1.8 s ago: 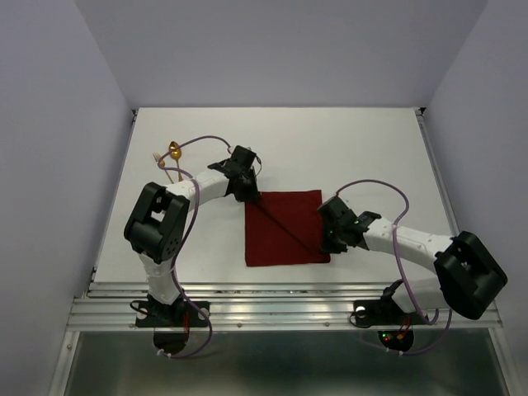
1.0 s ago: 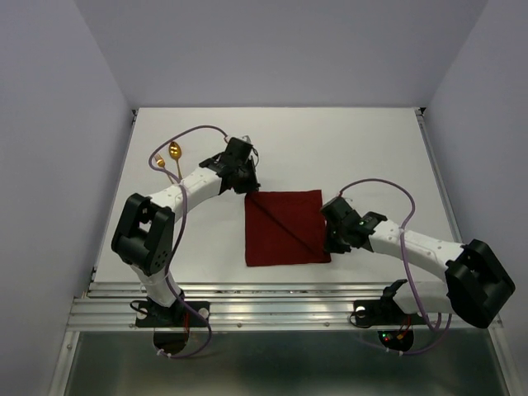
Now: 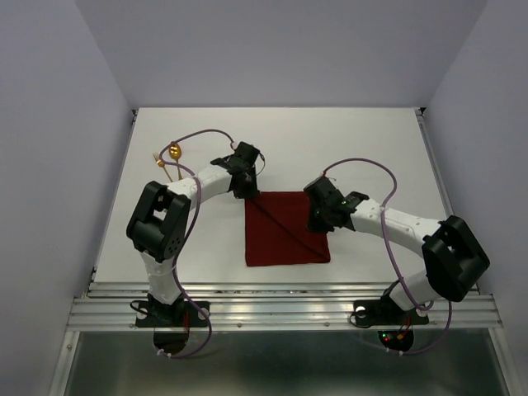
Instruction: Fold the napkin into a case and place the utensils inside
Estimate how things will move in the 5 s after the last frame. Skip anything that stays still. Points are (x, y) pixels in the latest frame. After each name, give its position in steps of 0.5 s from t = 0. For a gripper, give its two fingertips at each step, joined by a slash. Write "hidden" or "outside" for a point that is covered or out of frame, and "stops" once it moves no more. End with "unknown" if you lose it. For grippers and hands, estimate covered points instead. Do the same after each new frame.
robot's left gripper: (253, 197)/(253, 197) (260, 189)/(260, 189) (253, 196)/(253, 196) (253, 193)/(253, 193) (254, 203)/(254, 203) (255, 200)/(255, 200) (268, 200)/(268, 200) (273, 203)/(273, 203) (279, 201)/(279, 201) (282, 191)/(282, 191) (269, 194)/(269, 194)
robot's right gripper: (308, 228)/(310, 228) (303, 211)/(305, 211) (307, 222)/(310, 222) (311, 224)/(313, 224) (320, 250)/(322, 251) (322, 243)/(324, 244) (323, 236)/(326, 237) (315, 204)/(318, 205) (318, 204)/(321, 205) (319, 190)/(323, 191) (324, 223)/(339, 226)

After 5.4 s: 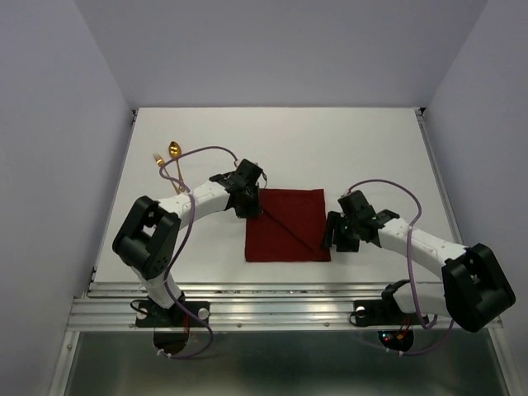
dark red napkin: (286, 225) (290, 219) (290, 208) (290, 208) (290, 208) (290, 208) (290, 208) (290, 208) (289, 207) (287, 204) (287, 203)
robot's left gripper: (258, 217)/(258, 217) (263, 209)/(263, 209) (267, 173)/(267, 173) (287, 209)/(303, 214) (302, 246)/(313, 253) (301, 242)/(307, 247) (297, 243)/(308, 251) (300, 246)/(306, 250) (302, 244)/(302, 244) (296, 239)/(296, 239) (297, 237)/(297, 237)
robot's right gripper: (320, 246)/(335, 249) (316, 247)/(319, 248) (300, 238)/(311, 243) (348, 208)/(362, 219) (351, 205)/(365, 216) (349, 205)/(363, 216) (348, 205)/(362, 216) (347, 205)/(362, 217) (343, 205)/(361, 218) (325, 207)/(341, 220) (316, 206)/(325, 217)

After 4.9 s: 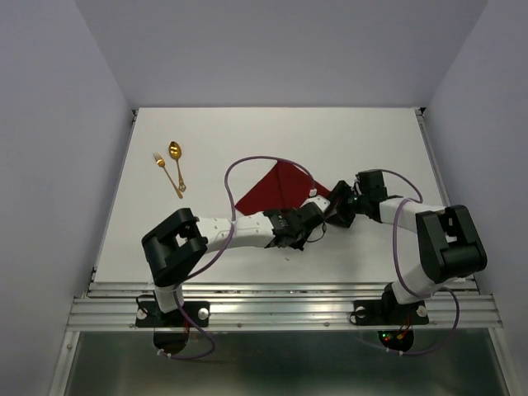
dark red napkin: (287, 203) (285, 201) (283, 203) (286, 205) (287, 206) (287, 206) (288, 207) (290, 207) (294, 208) (312, 205) (355, 201)
robot's left gripper: (298, 238)/(298, 238) (297, 236)/(297, 236) (297, 237)/(297, 237) (289, 231)/(307, 246) (300, 231)/(316, 244) (298, 234)/(311, 245) (297, 238)/(308, 248) (300, 240)/(305, 245) (303, 242)/(303, 242) (318, 225)/(318, 225) (357, 219)/(357, 219)
robot's right gripper: (315, 208)/(326, 219) (316, 203)/(322, 211) (319, 206)/(319, 207) (321, 208)/(321, 208) (321, 209)/(321, 209) (321, 209)/(321, 209) (321, 209)/(321, 209) (322, 209)/(322, 209) (325, 209)/(325, 209) (333, 183)/(333, 183) (372, 165)/(372, 165)

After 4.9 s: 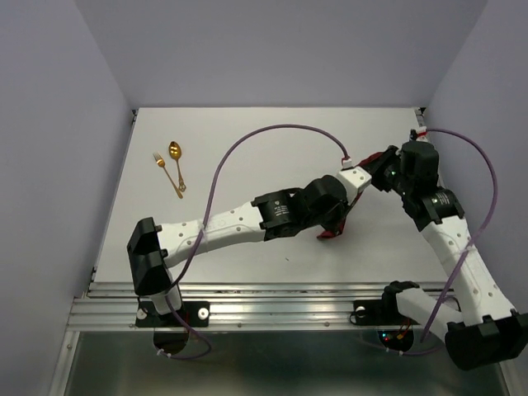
dark red napkin: (346, 198) (389, 211) (390, 215) (361, 210) (346, 209) (339, 211) (330, 209) (324, 208) (318, 208) stops
robot's left gripper: (345, 216)/(345, 216) (393, 240)/(393, 240) (396, 244)/(396, 244) (337, 214)/(337, 214) (324, 218)/(324, 218) (315, 226)/(315, 226) (300, 244)/(311, 250) (271, 216)/(282, 218) (248, 218)/(259, 215) (246, 218)/(256, 214) (268, 197)/(268, 197)
robot's right gripper: (361, 166)/(361, 166) (415, 176)/(415, 176) (410, 183)/(410, 183) (350, 173)/(350, 173) (330, 174)/(330, 174) (312, 185)/(312, 185) (299, 185)/(299, 185) (293, 189)/(293, 189) (279, 194)/(287, 194) (270, 195)/(279, 194) (277, 191)/(285, 191)

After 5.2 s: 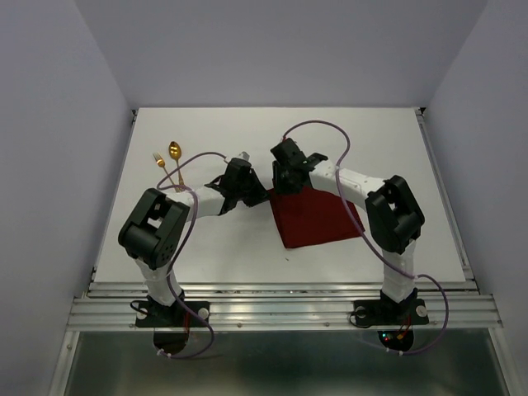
robot's left gripper: (271, 196)/(271, 196) (270, 193)/(270, 193) (270, 197)/(270, 197) (272, 195)/(272, 195) (272, 195)/(272, 195) (272, 194)/(272, 194) (268, 193)/(268, 193) (258, 181)/(259, 180) (266, 190)/(266, 190) (266, 186)/(266, 186) (272, 180)/(272, 180)
robot's right gripper: (276, 192)/(285, 192) (276, 194)/(284, 194) (280, 197)/(281, 197) (281, 197)/(281, 197) (279, 193)/(279, 193) (277, 195)/(277, 195) (272, 195)/(276, 195) (283, 195)/(289, 195) (281, 236)/(282, 236) (283, 231)/(284, 231) (287, 233)/(289, 233)

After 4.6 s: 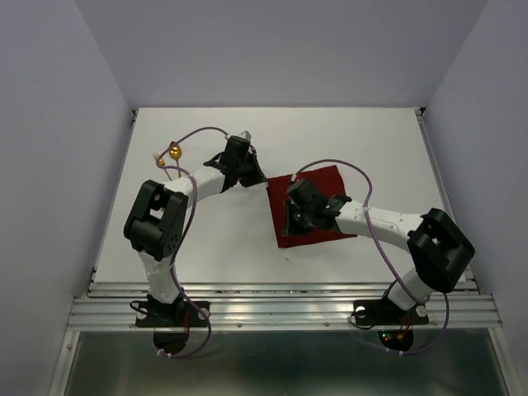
dark red napkin: (311, 207) (312, 208) (310, 213) (304, 222) (298, 232) stops
robot's left gripper: (266, 180)/(266, 180) (278, 185)/(278, 185) (288, 210)/(288, 210) (281, 223)/(281, 223) (269, 227)/(269, 227) (281, 200)/(281, 200) (264, 199)/(277, 198) (262, 202)/(274, 202) (265, 199)/(273, 198) (269, 199)/(269, 199) (270, 200)/(270, 200)
robot's right gripper: (283, 232)/(284, 232) (303, 207)/(305, 208) (325, 173)/(327, 174) (331, 178)/(332, 179) (324, 210)/(326, 211) (336, 188)/(339, 188) (340, 197)/(345, 198) (340, 200)/(347, 202) (343, 200)/(351, 202) (341, 204)/(353, 207) (336, 213)/(341, 215)

